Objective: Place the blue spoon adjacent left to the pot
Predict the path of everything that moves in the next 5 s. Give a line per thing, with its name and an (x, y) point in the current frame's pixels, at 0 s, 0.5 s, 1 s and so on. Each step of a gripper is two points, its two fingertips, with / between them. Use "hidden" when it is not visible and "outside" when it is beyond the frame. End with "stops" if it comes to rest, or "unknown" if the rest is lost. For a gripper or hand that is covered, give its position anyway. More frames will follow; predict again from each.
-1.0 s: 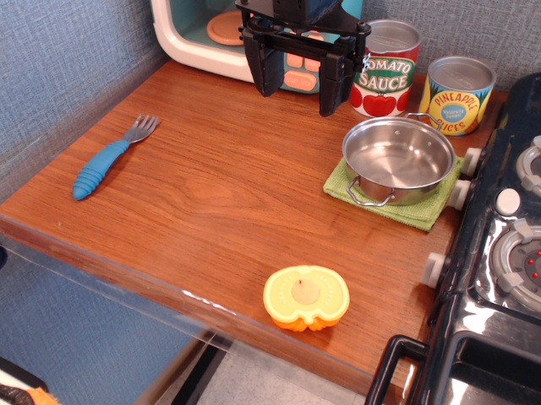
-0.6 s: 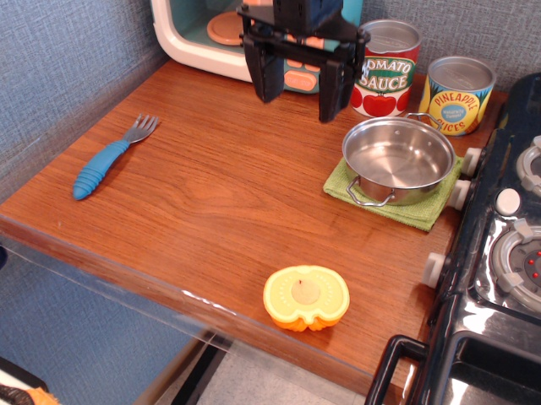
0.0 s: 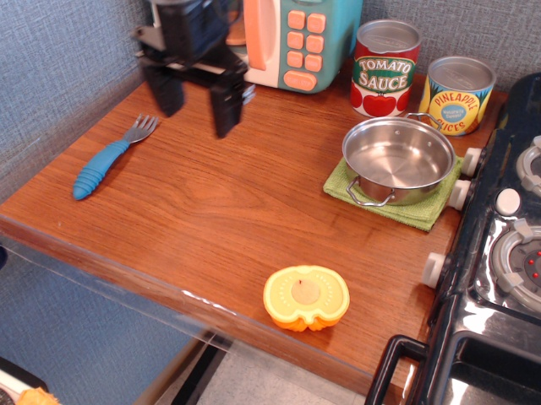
blue-handled fork: (112, 156) (112, 156) (112, 156) (109, 156) (104, 155) (101, 155) (101, 157) (162, 118) (266, 149) (292, 146) (289, 147)
black robot gripper: (170, 114)/(223, 136) (83, 145)/(136, 166) (49, 160)/(101, 178) (54, 163)/(106, 180) (62, 166)/(107, 180) (71, 168)/(104, 179) (77, 171)/(103, 181) (136, 132)/(164, 143) (241, 161)/(267, 172) (268, 160)/(292, 172) (262, 160)/(294, 175)

